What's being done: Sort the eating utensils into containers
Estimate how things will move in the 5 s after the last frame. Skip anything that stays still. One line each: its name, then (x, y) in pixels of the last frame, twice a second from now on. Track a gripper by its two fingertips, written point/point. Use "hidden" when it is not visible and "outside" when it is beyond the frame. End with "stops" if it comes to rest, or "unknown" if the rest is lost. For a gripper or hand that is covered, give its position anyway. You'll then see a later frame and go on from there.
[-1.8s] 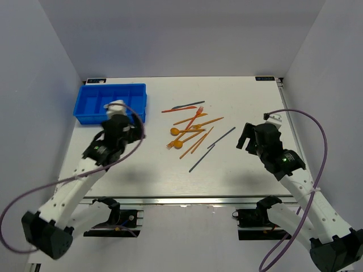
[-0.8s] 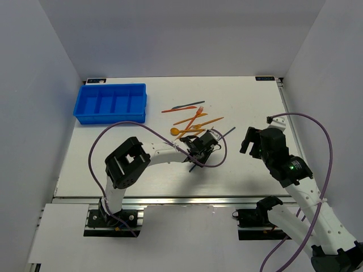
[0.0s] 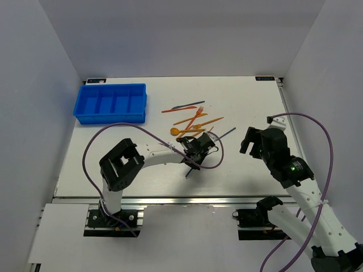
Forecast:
dark blue chopstick: (197, 162) hidden (132, 91) (136, 98) (137, 102) stops
dark blue chopstick: (221, 137) (221, 137) (221, 137) (221, 137) (221, 137) (221, 137) (221, 137) (219, 141) (213, 141) (202, 135) (178, 116)
robot's left gripper: (195, 165)/(195, 165) (169, 116)/(169, 116) (131, 84)/(131, 84) (136, 96)/(136, 96) (131, 106)/(142, 103) (116, 79)/(134, 72) (124, 115)/(142, 112) (138, 118)/(155, 116) (199, 138)/(211, 142) (207, 133)/(208, 133) (176, 111)/(176, 111)
robot's right gripper: (243, 143)/(262, 147) (241, 142)/(260, 146) (234, 140)/(252, 142) (232, 140)/(250, 142) (228, 139)/(246, 141) (226, 137)/(240, 141) (224, 129)/(234, 133) (232, 134)/(232, 134) (211, 121)/(211, 121) (204, 120)/(204, 120) (205, 115)/(217, 119)

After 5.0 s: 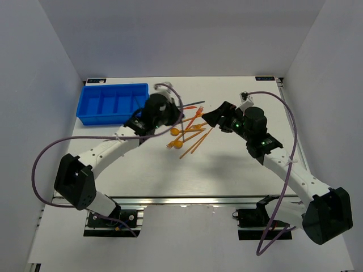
dark blue chopstick: (182, 119) (135, 93) (138, 101) (138, 103) (138, 103) (138, 103) (138, 103) (138, 103) (138, 103) (138, 103) hidden
orange chopstick: (202, 140) (202, 140) (202, 140) (202, 140) (202, 140) (202, 140) (203, 140) (208, 140) (202, 138) (187, 135) (166, 117)
robot's left gripper: (183, 115)/(183, 115) (135, 88)/(135, 88) (137, 98)/(139, 97) (121, 82)/(137, 75) (106, 122)/(124, 115) (108, 132)/(127, 126) (109, 132)/(127, 126) (109, 132)/(127, 126) (133, 129)/(147, 124) (172, 126)/(183, 124) (178, 118)/(178, 118)
robot's right gripper: (203, 115)/(215, 119) (210, 123)/(224, 128) (210, 127)/(224, 131) (207, 129)/(223, 132) (205, 132)/(213, 134) (198, 139)/(205, 141) (199, 143)/(205, 144) (206, 144)/(206, 144) (212, 146)/(212, 146) (188, 140)/(188, 140) (176, 139)/(185, 136)

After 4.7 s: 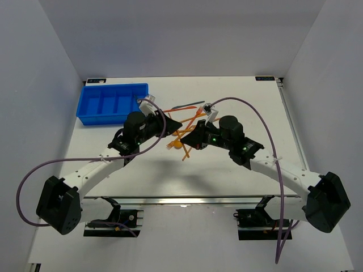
orange chopstick: (179, 135) (153, 100) (135, 92) (136, 99) stops
orange chopstick: (193, 146) (193, 146) (193, 146) (193, 146) (193, 146) (193, 146) (200, 152) (202, 149) (196, 139) (193, 135) (144, 95)
robot's left gripper: (178, 125)/(181, 124) (152, 89)/(152, 89) (133, 84)/(133, 84) (129, 95)/(142, 91) (102, 65)/(122, 56) (109, 101)/(128, 94) (111, 107)/(130, 101) (172, 141)/(185, 140) (191, 145)/(200, 146) (197, 141)/(197, 141) (142, 94)/(142, 94)
robot's right gripper: (181, 140)/(181, 140) (185, 133)/(199, 133) (193, 140)/(208, 138) (193, 141)/(209, 140) (194, 140)/(207, 141) (192, 140)/(200, 141) (200, 145)/(200, 145) (204, 144)/(204, 144) (196, 130)/(196, 130) (194, 130)/(195, 130) (201, 127)/(217, 130)

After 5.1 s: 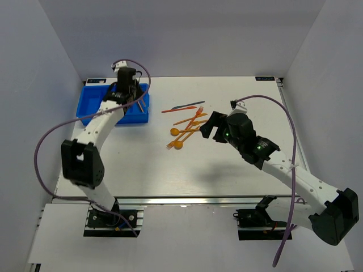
orange chopstick: (138, 90) (137, 97) (137, 100) (136, 101) (136, 101) (136, 101) (136, 101) (136, 101) (136, 101) hidden (136, 101)
orange spoon: (187, 137) (187, 137) (187, 137) (187, 137) (187, 137) (187, 137) (192, 139) (197, 146) (179, 148) (162, 129) (135, 104)
orange fork: (206, 121) (206, 121) (206, 121) (206, 121) hidden hidden hidden (195, 117) stops
robot's left gripper: (140, 92)/(140, 92) (137, 96)/(137, 96) (129, 97)/(140, 93) (98, 76)/(118, 67) (103, 133)/(122, 126) (107, 136)/(126, 130) (109, 135)/(127, 130) (149, 136)/(162, 133) (173, 132)/(182, 130) (172, 123)/(172, 123) (110, 77)/(110, 77)
robot's right gripper: (201, 128)/(217, 131) (198, 137)/(214, 138) (197, 138)/(213, 139) (192, 140)/(207, 140) (193, 136)/(205, 136) (188, 133)/(195, 134) (193, 136)/(194, 136) (197, 141)/(197, 141) (176, 142)/(177, 142) (169, 139)/(179, 138) (190, 134)/(207, 133)

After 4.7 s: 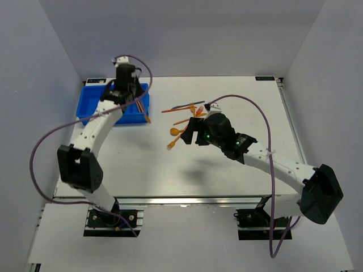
orange spoon: (142, 107) (128, 101) (121, 100) (123, 104) stops
orange spoon: (187, 131) (187, 131) (187, 131) (187, 131) (187, 131) (187, 131) (187, 131) (187, 131) (188, 130) (183, 116) (175, 119)
robot's left gripper: (138, 89)/(138, 89) (109, 80)/(109, 80) (109, 82)/(119, 78) (86, 59)/(105, 49) (99, 107)/(117, 98) (109, 123)/(126, 116) (112, 121)/(128, 115) (113, 121)/(130, 114) (114, 120)/(130, 114) (123, 118)/(138, 112) (162, 117)/(173, 114)
robot's right gripper: (181, 135)/(197, 135) (194, 140)/(210, 139) (195, 137)/(212, 136) (198, 131)/(214, 130) (198, 122)/(204, 121) (188, 128)/(195, 123) (189, 133)/(193, 123) (191, 131)/(193, 124) (192, 130)/(192, 130) (190, 120)/(190, 120) (176, 131)/(176, 131)

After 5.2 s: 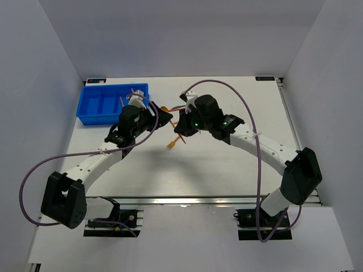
orange spoon: (172, 123) (158, 112) (138, 100) (115, 92) (123, 102) stops
orange fork: (196, 117) (196, 117) (196, 117) (196, 117) (196, 117) (196, 117) (196, 117) (196, 117) (198, 119) (178, 125) (171, 126)
robot's left gripper: (163, 119)/(172, 115) (173, 113)/(173, 113) (117, 78)/(117, 78) (113, 83)/(113, 83) (118, 93)/(124, 88) (94, 78)/(111, 67) (106, 137)/(123, 130) (110, 136)/(127, 130) (123, 126)/(139, 121) (162, 118)/(174, 113) (170, 113)/(171, 113)
robot's right gripper: (175, 130)/(175, 130) (172, 129)/(172, 129) (192, 124)/(206, 121) (197, 135)/(211, 131) (198, 135)/(211, 132) (193, 125)/(210, 124) (193, 115)/(197, 115) (196, 118)/(198, 117) (199, 119)/(199, 119) (177, 123)/(177, 123) (171, 126)/(171, 126)

